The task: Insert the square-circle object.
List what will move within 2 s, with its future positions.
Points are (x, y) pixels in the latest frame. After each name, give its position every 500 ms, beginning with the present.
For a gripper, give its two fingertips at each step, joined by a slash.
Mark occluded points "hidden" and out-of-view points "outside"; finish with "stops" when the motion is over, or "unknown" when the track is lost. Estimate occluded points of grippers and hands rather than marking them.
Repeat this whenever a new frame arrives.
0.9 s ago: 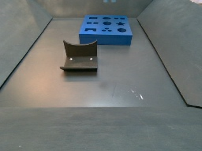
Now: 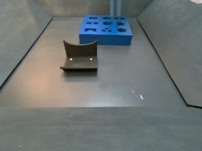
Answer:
light blue two-pronged peg: (116, 4) (118, 6) (120, 7) (119, 8) (120, 9)
robot gripper: outside outside (114, 0)/(127, 0) (113, 2)/(126, 2) (114, 4)/(127, 4)

